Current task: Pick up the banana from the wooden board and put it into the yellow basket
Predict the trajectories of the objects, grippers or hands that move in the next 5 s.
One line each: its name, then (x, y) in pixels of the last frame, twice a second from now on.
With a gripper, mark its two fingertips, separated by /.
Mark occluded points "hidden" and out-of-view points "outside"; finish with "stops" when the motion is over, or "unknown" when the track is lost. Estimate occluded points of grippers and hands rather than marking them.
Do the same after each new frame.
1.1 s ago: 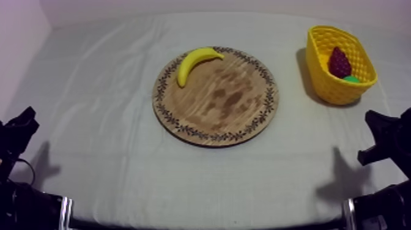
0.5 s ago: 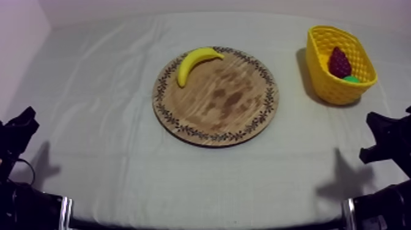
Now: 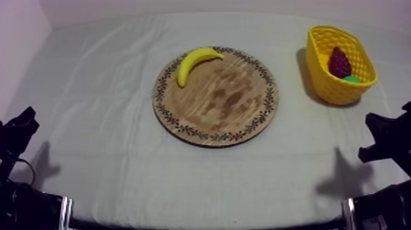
robot's right gripper: (374, 124)/(374, 124) (377, 104)/(377, 104) (381, 37)/(381, 37) outside outside (219, 11)/(225, 10) (197, 28)/(232, 21) (192, 40)/(234, 31) (186, 52)/(223, 43) (182, 63)/(216, 52) (185, 69)/(213, 59)

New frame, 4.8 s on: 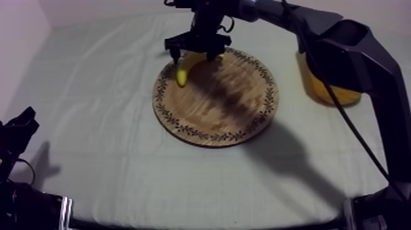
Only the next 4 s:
yellow banana: (195, 60) (194, 61) (194, 57) (227, 29) (303, 26) (356, 48) (348, 64) (340, 64) (332, 65)
robot's right gripper: (183, 64)/(216, 53) (190, 69)/(209, 62) (193, 67)/(205, 61) (223, 37)/(237, 32) (307, 31)/(321, 28) (354, 60)/(367, 58) (352, 61)/(371, 58) (360, 65)/(364, 65) (384, 103)/(385, 102)

